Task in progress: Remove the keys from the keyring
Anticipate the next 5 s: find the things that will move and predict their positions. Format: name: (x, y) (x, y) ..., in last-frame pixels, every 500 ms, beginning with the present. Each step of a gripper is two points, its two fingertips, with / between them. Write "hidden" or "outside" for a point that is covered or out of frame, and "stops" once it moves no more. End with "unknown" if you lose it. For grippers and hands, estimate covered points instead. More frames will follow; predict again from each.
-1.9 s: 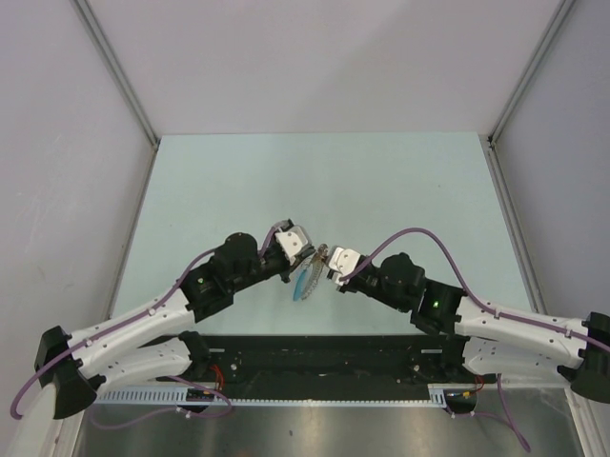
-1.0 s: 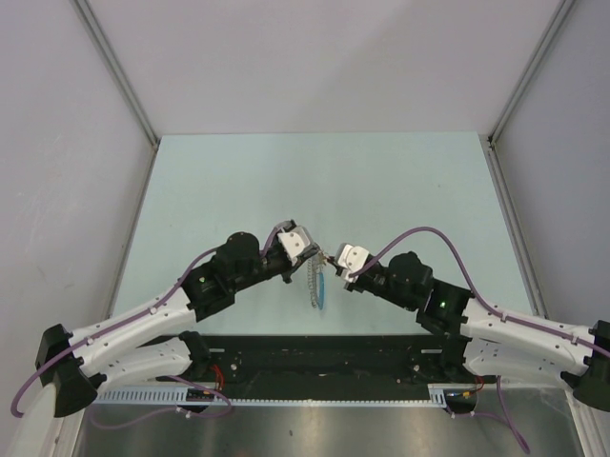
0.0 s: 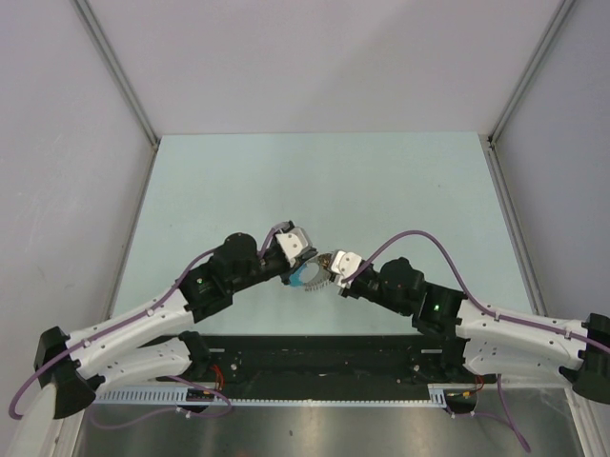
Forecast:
metal keyring with blue handle and tagged keys: (312, 272) (309, 272) (309, 272) (307, 272) (304, 270) (301, 268) (307, 265) (316, 268) (324, 271) (322, 284) (324, 286)
robot's left gripper: (316, 250)/(316, 250) (315, 249)/(315, 249) (314, 249)/(314, 249) (313, 248)/(313, 248) (313, 248)/(313, 248) (313, 248)/(313, 248) (315, 245)/(315, 245) (314, 241)/(316, 244) (314, 252)/(319, 271) (319, 262)/(321, 282) (323, 269)/(323, 278)
robot's right gripper: (325, 266)/(325, 266) (322, 266)/(322, 266) (318, 267)/(318, 267) (316, 265)/(316, 265) (315, 265)/(315, 265) (314, 261)/(314, 261) (319, 250)/(319, 250) (327, 251)/(327, 251) (326, 262)/(326, 262) (326, 271)/(326, 271) (333, 263)/(333, 263)

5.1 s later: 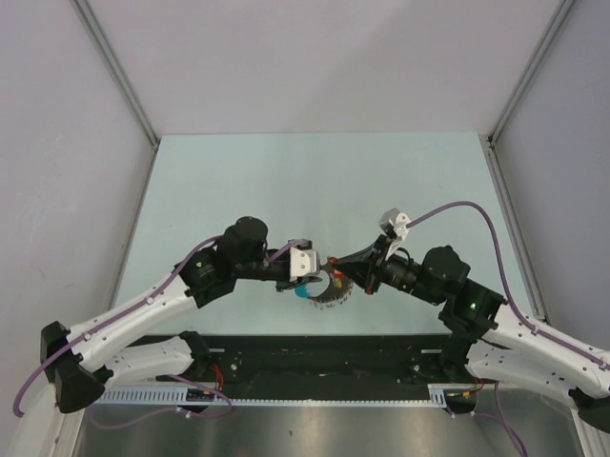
metal keyring with blue handle and tagged keys: (324, 287) (336, 274) (332, 308) (329, 315) (327, 312) (326, 313) (327, 315) (328, 316) (323, 317) (329, 307) (330, 300)
robot's left gripper: (322, 268)/(322, 279) (297, 239)/(303, 261) (322, 262)/(318, 284) (330, 293)/(324, 310) (335, 295)/(331, 307) (336, 291)/(333, 301) (333, 293)/(330, 301) (336, 304)/(333, 310) (333, 304)/(333, 304) (333, 288)/(333, 288) (331, 278)/(331, 278)
robot's right gripper: (334, 262)/(334, 262) (346, 263)/(346, 263) (344, 299)/(344, 299) (343, 293)/(343, 293) (342, 292)/(342, 292) (343, 299)/(343, 299) (342, 299)/(342, 299) (341, 301)/(341, 301) (339, 303)/(339, 303) (343, 288)/(343, 288) (343, 284)/(343, 284)

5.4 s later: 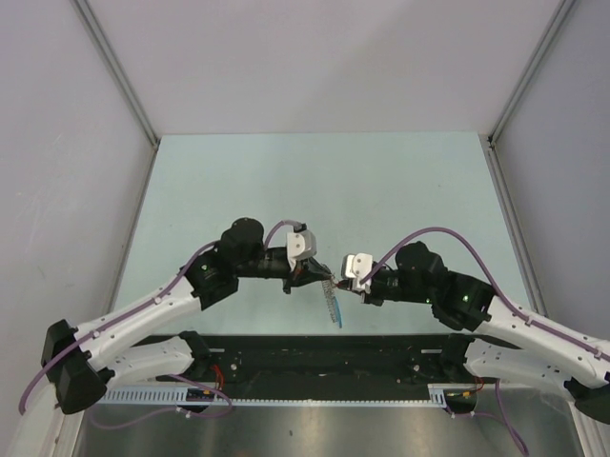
metal keyring with blue handle and tagged keys: (331, 296) (325, 297) (326, 295) (326, 297) (326, 298) (325, 296) (321, 302) (315, 303) (308, 304) (307, 298) (315, 289)
robot's right gripper: (339, 285)/(339, 285) (337, 294)/(340, 284) (339, 294)/(342, 285) (335, 276)/(336, 273) (334, 282)/(334, 277) (341, 284)/(340, 276) (333, 287)/(332, 280) (331, 290)/(330, 283) (330, 288)/(330, 287) (329, 283)/(329, 283) (329, 280)/(329, 280)

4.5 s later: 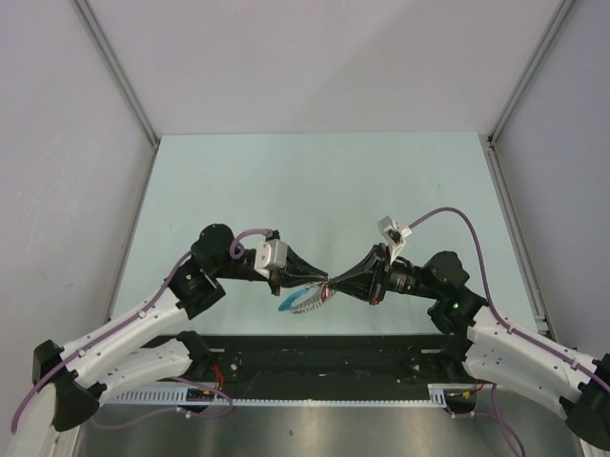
metal keyring with blue handle and tagged keys: (307, 297) (316, 289) (313, 287) (309, 285) (314, 283) (320, 286) (323, 288) (325, 290) (327, 292) (327, 299) (327, 309)
robot's left gripper: (328, 276)/(328, 276) (325, 268)/(325, 268) (323, 266)/(323, 266) (320, 258)/(320, 258) (319, 256)/(319, 256) (319, 257)/(319, 257) (323, 262)/(323, 262) (323, 272)/(323, 272) (324, 275)/(324, 275) (326, 279)/(326, 279) (327, 283)/(327, 283)
robot's right gripper: (329, 283)/(329, 283) (329, 279)/(329, 279) (325, 277)/(325, 277) (324, 274)/(324, 274) (322, 272)/(322, 272) (325, 272)/(325, 272) (326, 272)/(326, 272) (331, 265)/(331, 265) (336, 285)/(339, 276) (335, 298)/(338, 283) (336, 295)/(339, 281)

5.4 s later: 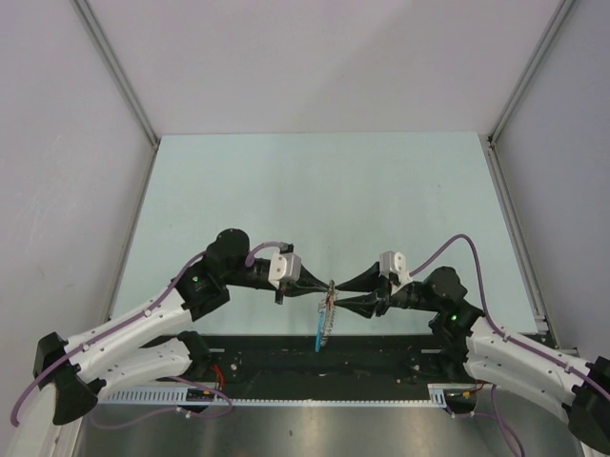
metal keyring with blue handle and tagged keys: (326, 316) (324, 313) (327, 311) (331, 304) (328, 305) (328, 309) (331, 306) (325, 314) (321, 314) (329, 309) (330, 312)
robot's right gripper: (334, 301)/(334, 288) (329, 308)/(329, 295) (327, 300)/(327, 289) (328, 285)/(328, 285) (329, 283)/(329, 283) (329, 285)/(329, 285) (330, 293)/(331, 288) (340, 312)/(340, 293) (336, 315)/(336, 301) (332, 308)/(333, 294) (328, 310)/(329, 296)

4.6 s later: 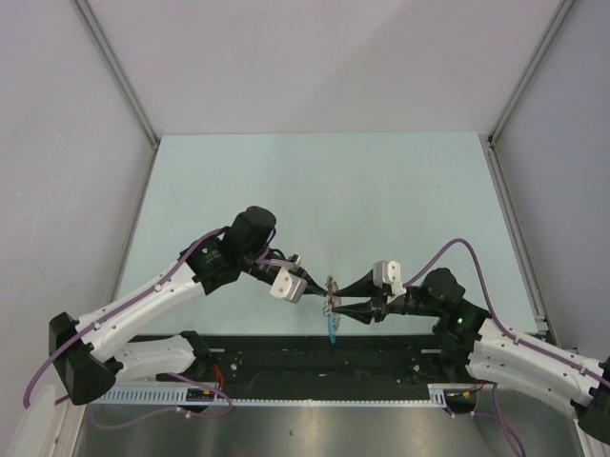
metal keyring with blue handle and tagged keys: (332, 308) (329, 312) (316, 311) (319, 308) (316, 315) (319, 312) (320, 309) (323, 317) (332, 300) (348, 275) (353, 278)
robot's left gripper: (327, 295)/(327, 295) (327, 295)/(327, 295) (327, 295)/(327, 295) (326, 293)/(326, 293) (325, 297)/(325, 297) (324, 293)/(324, 293) (319, 287)/(318, 292) (319, 277)/(315, 295) (321, 259)/(325, 272) (334, 256)/(341, 267) (348, 253)/(356, 263)
robot's right gripper: (331, 308)/(332, 294) (328, 311)/(329, 295) (328, 298)/(328, 298) (331, 297)/(331, 297) (326, 297)/(326, 297) (328, 295)/(328, 295) (330, 296)/(330, 296) (330, 294)/(330, 294) (335, 276)/(335, 276) (351, 250)/(351, 250) (354, 248)/(354, 248)

